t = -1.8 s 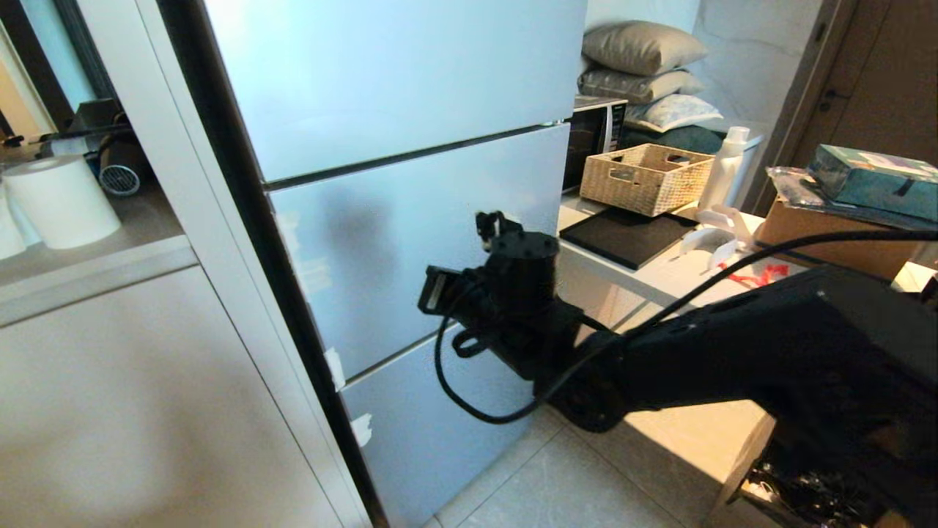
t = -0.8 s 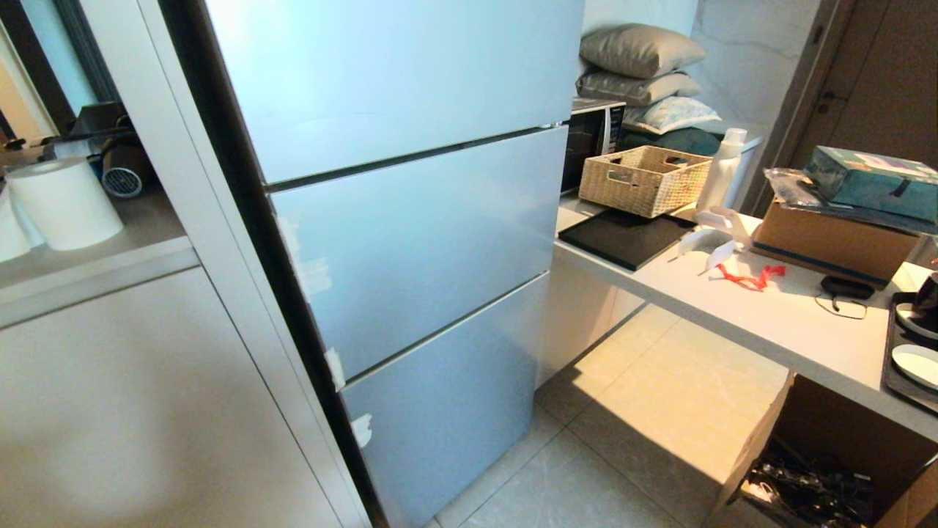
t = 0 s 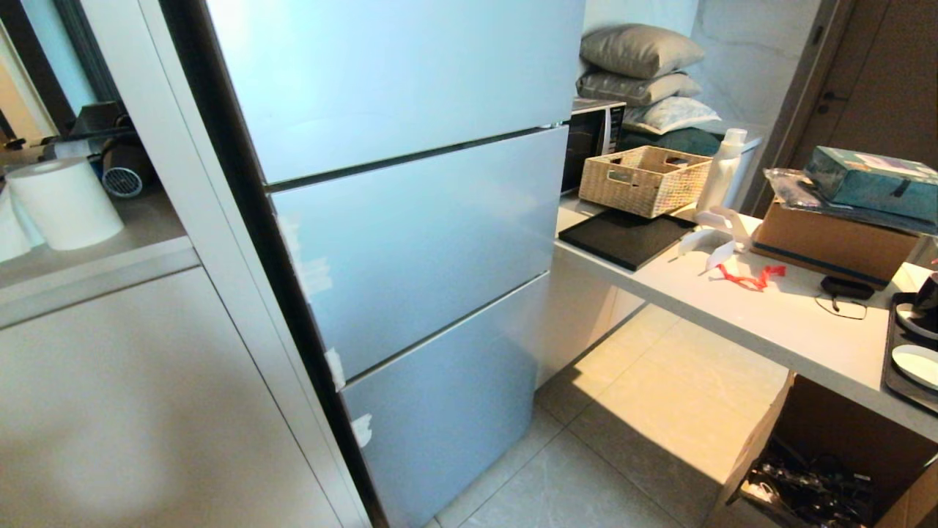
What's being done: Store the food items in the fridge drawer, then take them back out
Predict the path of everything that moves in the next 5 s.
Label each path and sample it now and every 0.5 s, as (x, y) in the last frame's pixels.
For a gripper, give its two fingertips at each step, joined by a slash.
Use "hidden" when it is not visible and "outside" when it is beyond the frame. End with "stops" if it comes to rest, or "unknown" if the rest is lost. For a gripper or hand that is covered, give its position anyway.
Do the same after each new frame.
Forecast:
silver-blue fridge door: (441, 243) (441, 243) (441, 243) (441, 243) (441, 243) (441, 243) (441, 243) (441, 243) (443, 247) (445, 251) (457, 258)
left gripper: outside outside outside (181, 346)/(175, 339) (241, 257)/(235, 253) (266, 244)/(260, 240) (275, 246)/(269, 242) (285, 248)/(279, 243) (294, 258)/(288, 253) (303, 268)/(297, 263) (314, 283)/(308, 277)

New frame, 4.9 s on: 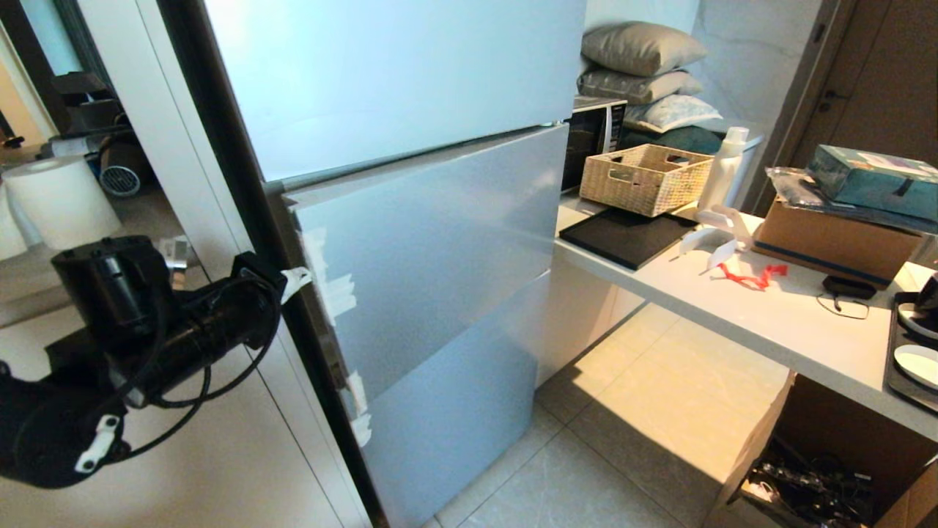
silver-blue fridge door: (447, 254) (518, 288) (615, 297) (699, 268) (718, 251) (714, 254) (731, 264) (811, 288) (878, 304) (890, 307) (903, 311)
clear plastic drawer: hidden hidden (422, 263) (422, 263) (422, 263) (422, 263) (441, 261) (532, 259) (630, 267) (657, 271) (684, 275)
small orange pumpkin: hidden hidden (390, 258) (390, 258) (390, 258) (389, 258) (408, 256) (493, 254) (582, 257) (604, 260) (626, 262)
red apple: hidden hidden (343, 263) (343, 263) (343, 263) (342, 263) (362, 260) (449, 253) (538, 254) (560, 256) (582, 258)
left gripper: (311, 277)/(305, 271) (336, 319)/(331, 313) (271, 342)/(263, 334) (92, 331)/(82, 323) outside outside outside outside outside outside outside

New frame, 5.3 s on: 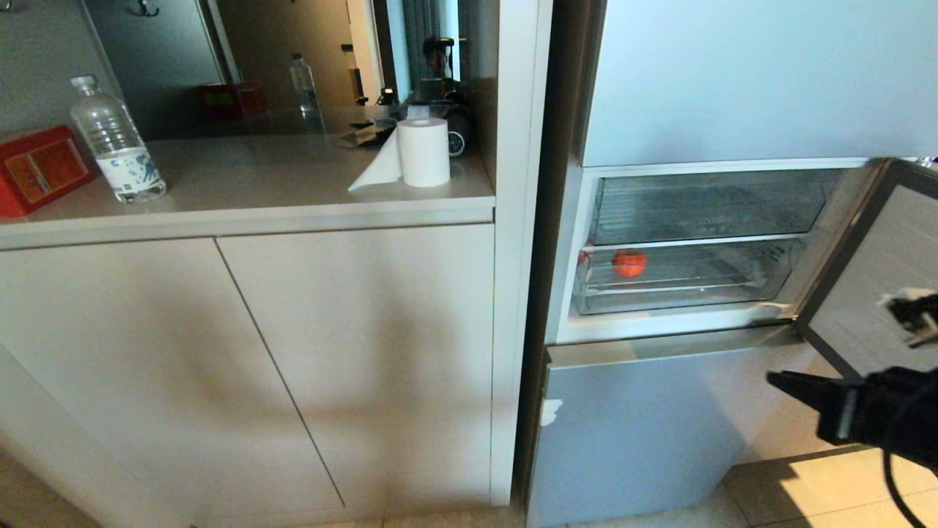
small orange pumpkin: (629, 263) (629, 263) (629, 263) (629, 263) (629, 263) hidden (632, 263) hidden (646, 285) stops
right gripper: (767, 377)/(778, 373) (617, 324)/(625, 321) (589, 304)/(595, 301) (582, 290)/(588, 288) (575, 276)/(581, 275) (577, 271)/(583, 270) (582, 271)/(587, 268) (589, 281)/(595, 278) (614, 319)/(621, 317) (640, 340)/(647, 337) (648, 301)/(654, 296)

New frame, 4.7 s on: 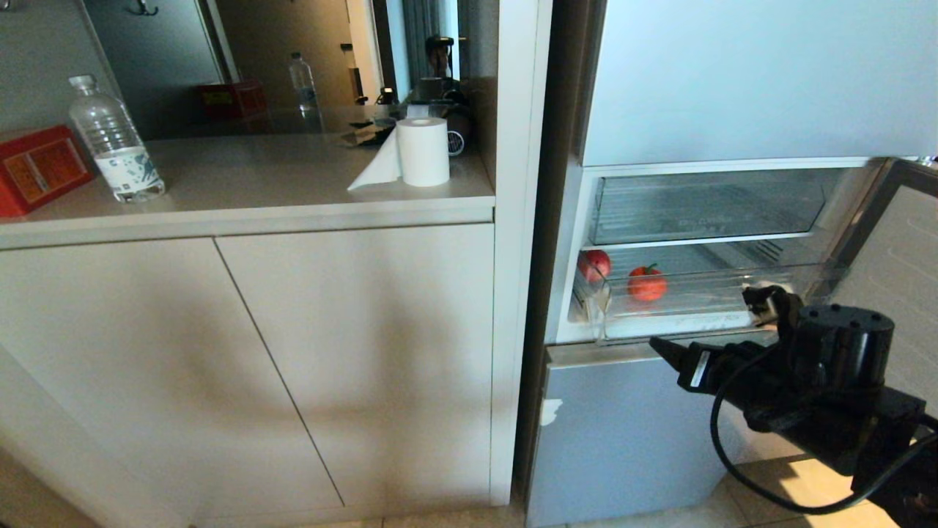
clear plastic drawer: (701, 289) (701, 289) (701, 289) (703, 290) (709, 296) (739, 326) (748, 334) stops
small orange pumpkin: (646, 285) (646, 285) (646, 285) (648, 286) (653, 292) (684, 326) (693, 336) stops
red apple: (594, 265) (594, 265) (594, 265) (595, 266) (599, 271) (621, 301) (627, 309) stops
right gripper: (649, 342)/(657, 337) (647, 265)/(652, 260) (634, 258)/(640, 254) (628, 265)/(634, 260) (629, 276)/(635, 272) (657, 304)/(663, 298) (673, 321)/(679, 312) (686, 335)/(693, 322) (688, 336)/(698, 322) (684, 329)/(699, 318) (681, 322)/(699, 313)

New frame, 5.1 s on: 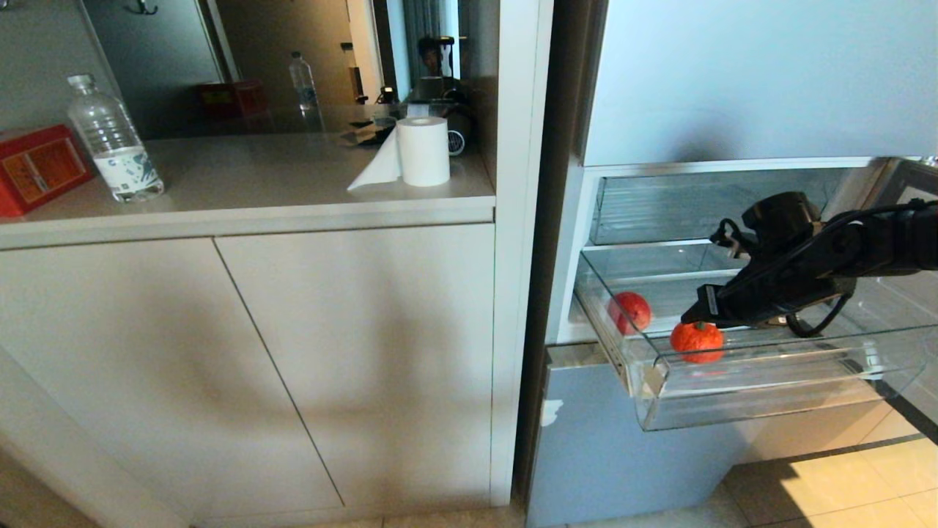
silver-blue fridge door: (904, 301) (904, 301) (904, 301) (904, 301) (904, 301) (904, 301) (904, 301) (904, 301) (904, 301) (900, 300) (840, 285)
clear plastic drawer: (753, 339) (753, 339) (753, 339) (753, 338) (750, 337) (750, 337) (750, 337) (750, 337) (750, 337) (740, 335) (604, 307)
small orange pumpkin: (698, 342) (698, 342) (698, 342) (698, 341) (702, 332) (747, 287) (843, 261) hidden hidden hidden hidden
red apple: (629, 312) (629, 312) (629, 312) (629, 312) (629, 311) (629, 311) (629, 311) (629, 311) (629, 311) (619, 310) (517, 301)
right gripper: (680, 321)/(699, 312) (674, 327)/(701, 316) (668, 332)/(704, 320) (665, 336)/(704, 322) (671, 329)/(705, 315) (710, 283)/(744, 272) (793, 255)/(828, 243) outside outside outside outside

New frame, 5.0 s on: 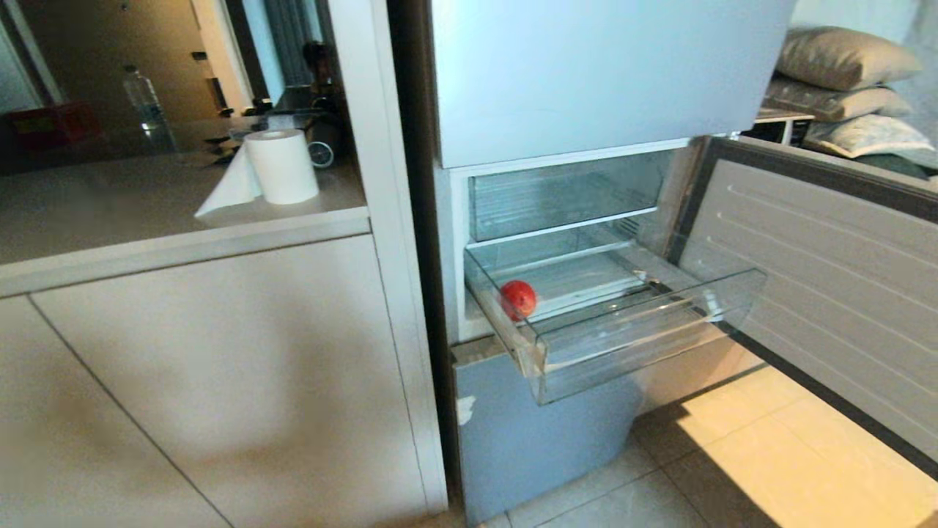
silver-blue fridge door: (840, 285) (752, 259) (714, 251) stops
clear plastic drawer: (604, 307) (493, 305) (459, 305) stops
red apple: (517, 301) (419, 305) (388, 308) stops

